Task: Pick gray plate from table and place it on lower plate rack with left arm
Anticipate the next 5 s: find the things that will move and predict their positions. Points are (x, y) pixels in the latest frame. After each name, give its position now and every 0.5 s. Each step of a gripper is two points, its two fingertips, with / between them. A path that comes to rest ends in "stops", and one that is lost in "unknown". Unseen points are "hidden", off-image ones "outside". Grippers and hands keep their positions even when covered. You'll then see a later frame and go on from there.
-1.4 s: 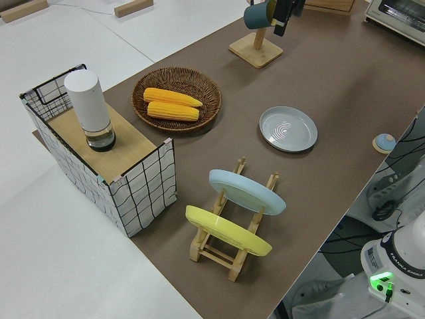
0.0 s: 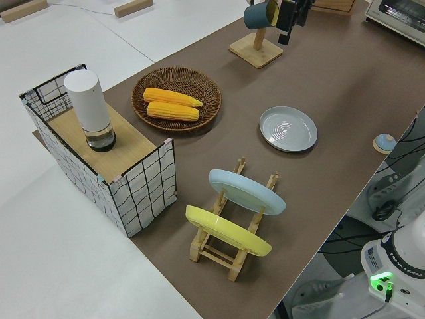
gray plate: (288, 129) (288, 129) (288, 129) (288, 129) (288, 129) (287, 129) (287, 128) (288, 115) (291, 100) (300, 83) (294, 92)
black robot gripper: (283, 43)/(300, 25) (276, 84)/(291, 64) (273, 113)/(287, 94) (271, 138)/(284, 118) (270, 155)/(282, 137) (273, 151)/(279, 142) (276, 146)/(277, 143) (277, 129)/(279, 126) (281, 110)/(283, 107) (289, 91)/(291, 88) (286, 94)/(288, 91)

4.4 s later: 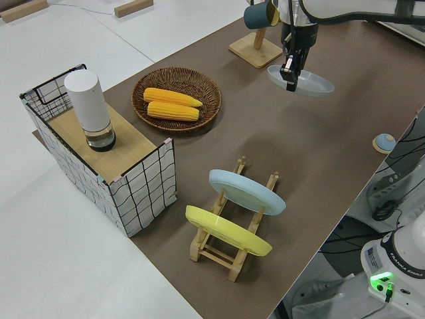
gray plate: (301, 81) (295, 91) (281, 110) (269, 131) (263, 145) (262, 153) (262, 158) (262, 161) stops
black robot gripper: (290, 90)/(292, 87) (286, 93)/(288, 90) (275, 104)/(277, 101) (267, 118)/(269, 116) (267, 132)/(268, 130) (269, 141)/(270, 139) (272, 144)/(271, 143) (274, 142)/(269, 144) (276, 128)/(275, 128) (279, 104)/(287, 97) (282, 80)/(299, 65)

